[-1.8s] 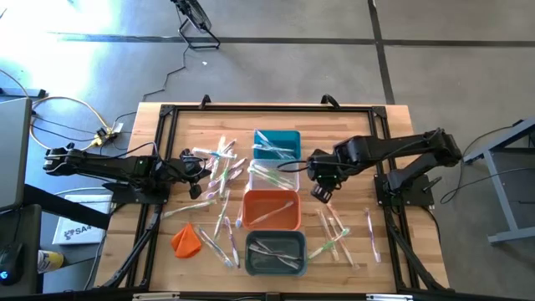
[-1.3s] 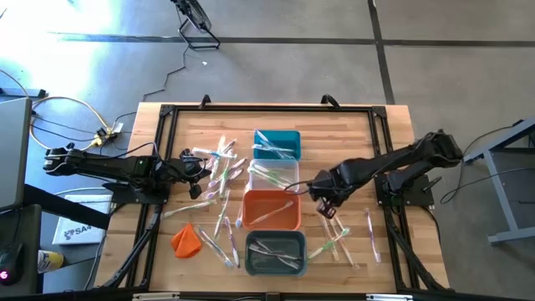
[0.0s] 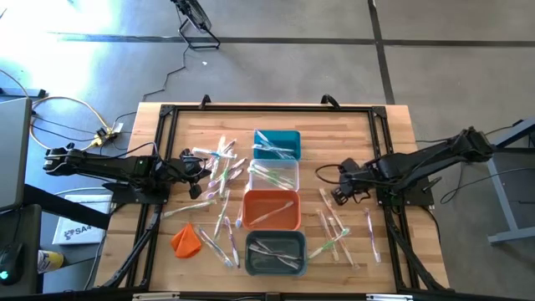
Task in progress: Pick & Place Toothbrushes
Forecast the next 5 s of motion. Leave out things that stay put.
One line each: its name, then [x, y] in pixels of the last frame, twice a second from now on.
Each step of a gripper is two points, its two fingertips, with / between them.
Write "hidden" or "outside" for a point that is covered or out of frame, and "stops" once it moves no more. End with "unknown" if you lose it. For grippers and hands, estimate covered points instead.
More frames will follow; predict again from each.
robot's right gripper: [340, 188]/[340, 188] [335, 183]/[335, 183] [329, 175]/[329, 175] [325, 173]/[325, 173] [325, 187]/[326, 187] [333, 200]/[333, 200] [328, 206]/[334, 202] stops

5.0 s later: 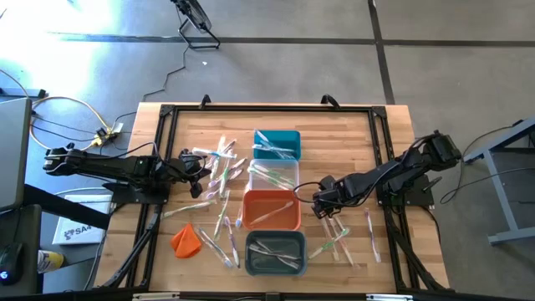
wrapped orange toothbrush: [333, 212] [334, 212] [335, 210] [330, 197] [322, 181] [311, 162] [292, 151] [275, 157] [274, 175] [273, 185] [272, 199]
robot's right gripper: [324, 206]/[330, 202] [327, 205]/[330, 203] [328, 204]/[329, 203] [325, 195]/[325, 195] [321, 177]/[322, 176] [310, 161]/[310, 161] [292, 142]/[292, 142] [264, 155]/[264, 155] [263, 175]/[263, 174] [263, 181]/[263, 180] [263, 197]/[263, 196]

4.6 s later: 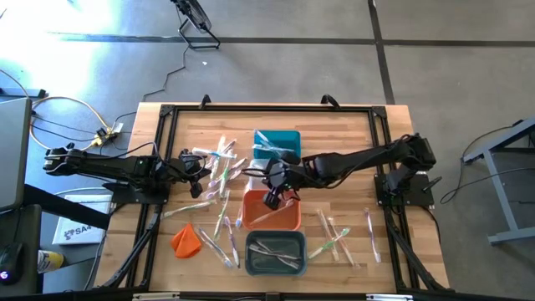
wrapped orange toothbrush: [273, 186] [272, 202] [270, 212] stops
robot's right gripper: [263, 182]/[263, 182] [263, 199]/[263, 199] [264, 208]/[264, 207] [265, 209]/[265, 209] [265, 210]/[265, 210] [265, 208]/[266, 206] [265, 209]/[266, 203] [267, 199]/[268, 197] [279, 185]/[279, 185] [319, 184]/[319, 184] [338, 188]/[338, 188]

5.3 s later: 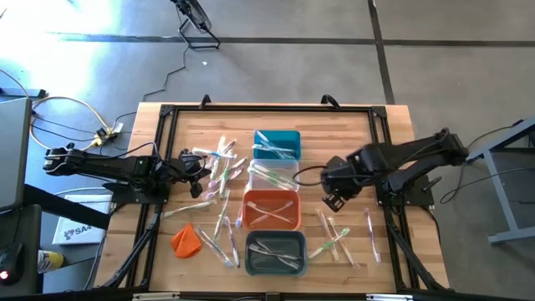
robot's right gripper: [342, 191]/[342, 191] [338, 202]/[338, 202] [355, 224]/[355, 224] [363, 226]/[363, 226] [376, 221]/[376, 221] [368, 218]/[376, 216] [366, 220]/[375, 218] [366, 227]/[374, 225] [367, 233]/[375, 231] [369, 230]/[370, 230] [368, 229]/[368, 229]

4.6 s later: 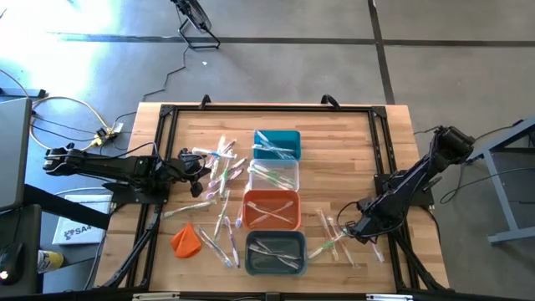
wrapped purple toothbrush: [370, 237] [369, 235] [358, 215] [342, 196] [323, 177] [304, 162] [285, 175] [273, 205] [275, 232] [275, 243] [276, 249]
robot's right gripper: [368, 229]/[369, 229] [366, 226]/[367, 226] [355, 209]/[355, 209] [342, 193]/[342, 193] [325, 171]/[326, 171] [299, 155]/[299, 155] [279, 168]/[279, 167] [271, 203]/[271, 203] [275, 234]/[276, 234] [273, 242]/[273, 242] [273, 246]/[273, 245]

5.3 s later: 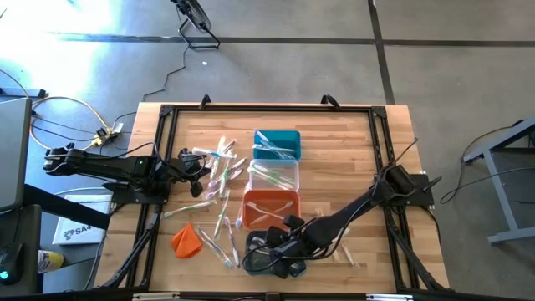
robot's right gripper: [274, 249]/[274, 248] [272, 253]/[275, 247] [275, 264]/[276, 260] [276, 268]/[276, 268] [312, 234]/[312, 234] [328, 225]/[328, 225] [329, 239]/[329, 239] [331, 248]/[332, 248] [335, 235]/[335, 235] [334, 231]/[334, 231] [327, 224]/[327, 224]

